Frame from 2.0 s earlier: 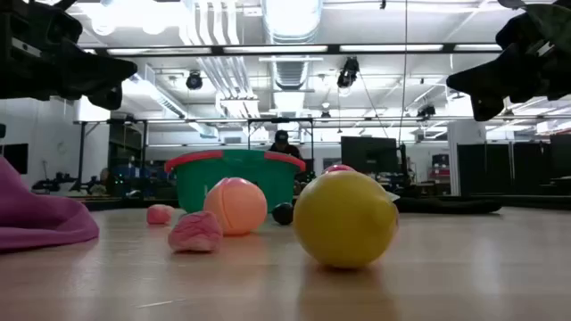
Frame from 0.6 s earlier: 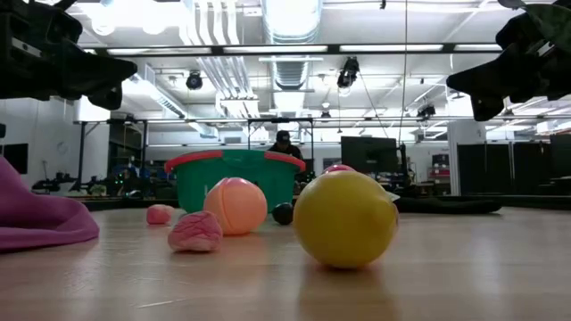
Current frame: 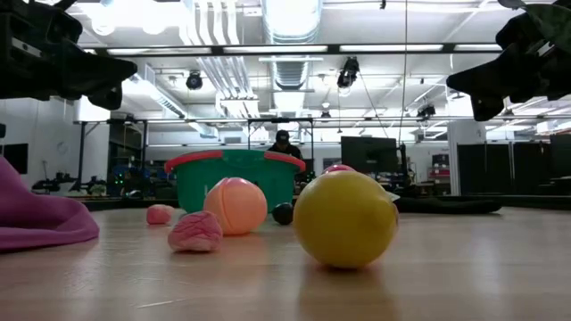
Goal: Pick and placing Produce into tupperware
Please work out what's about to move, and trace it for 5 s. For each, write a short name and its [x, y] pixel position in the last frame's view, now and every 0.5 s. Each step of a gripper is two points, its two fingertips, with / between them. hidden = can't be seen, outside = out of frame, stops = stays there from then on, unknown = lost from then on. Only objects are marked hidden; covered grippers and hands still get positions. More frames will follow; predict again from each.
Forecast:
robot's right gripper: [447, 82]/[447, 82] [447, 82]/[447, 82] [447, 82]/[447, 82] [447, 82]/[447, 82] [447, 82]/[447, 82] [446, 80]/[446, 80] [445, 68]/[445, 69] [447, 49]/[437, 64] [405, 40]/[398, 50] [356, 82]/[352, 90] [340, 98]/[333, 108]

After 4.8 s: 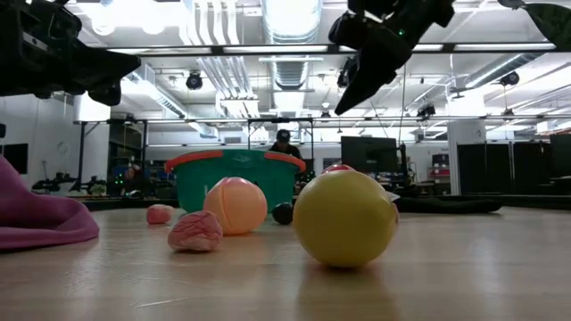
robot's right gripper: [340, 106]/[335, 113] [340, 62]/[330, 77] [356, 12]/[340, 36] outside outside outside outside outside/[381, 27] [325, 37]/[385, 77] [305, 78]/[379, 107] [296, 149]/[377, 163]

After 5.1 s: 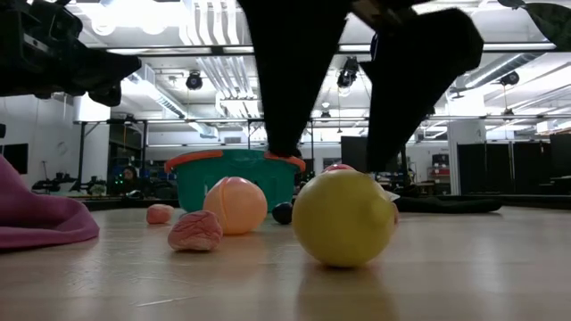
yellow lemon: [345, 219] [345, 219] [345, 219] [355, 218] [327, 184] [224, 61] [187, 0] hidden hidden hidden hidden
robot's right gripper: [286, 163]/[371, 175] [286, 233]/[376, 228] [288, 245]/[374, 238] [317, 248]/[366, 243] [297, 221]/[348, 224] [177, 52]/[231, 86] outside outside outside outside/[194, 6] [222, 58]/[226, 65]

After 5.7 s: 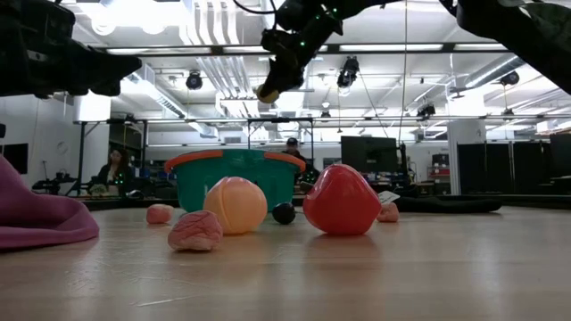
yellow lemon: [268, 93] [264, 97] [260, 119] [260, 137] hidden hidden hidden hidden hidden hidden hidden
robot's right gripper: [261, 95]/[265, 98] [258, 100]/[261, 102] [254, 123]/[257, 125] [254, 140]/[256, 142] [264, 157]/[266, 158] [267, 163]/[269, 164] [270, 164]/[273, 166] [259, 137]/[264, 142] [253, 28]/[255, 41] outside outside/[352, 2]

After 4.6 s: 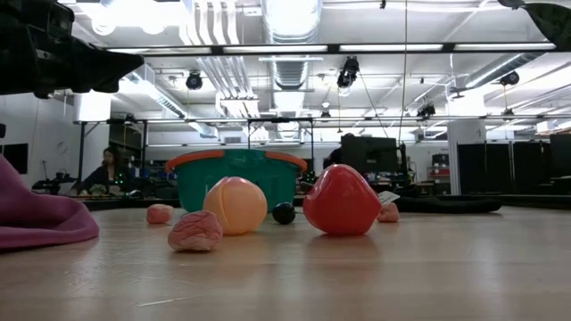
small pink wrinkled produce: [386, 212] [386, 212] [386, 212] [386, 212] [386, 212] [386, 212] [386, 212] [386, 212] hidden hidden [356, 166]
robot's right gripper: outside outside/[356, 14] [375, 74]/[370, 85] [384, 128]/[383, 133] [370, 153]/[372, 159] [374, 185]/[376, 186] [380, 205]/[381, 202] [388, 222]/[387, 217] [387, 222]/[386, 218] [390, 218]/[389, 217] [368, 187]/[367, 187]

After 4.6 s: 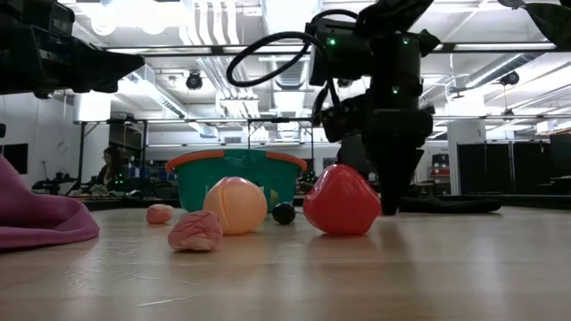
small pink wrinkled produce: hidden [356, 166] [269, 92] [246, 81] hidden hidden hidden hidden hidden hidden hidden
robot's right gripper: [388, 214]/[387, 214] [359, 175]/[358, 176] [267, 100]/[266, 102] [232, 69]/[232, 72] [249, 95]/[250, 96] [250, 123]/[252, 124] [251, 156]/[253, 156] [261, 165]/[263, 165] [262, 166]/[265, 166] [261, 161]/[268, 161] [269, 66]/[275, 73]

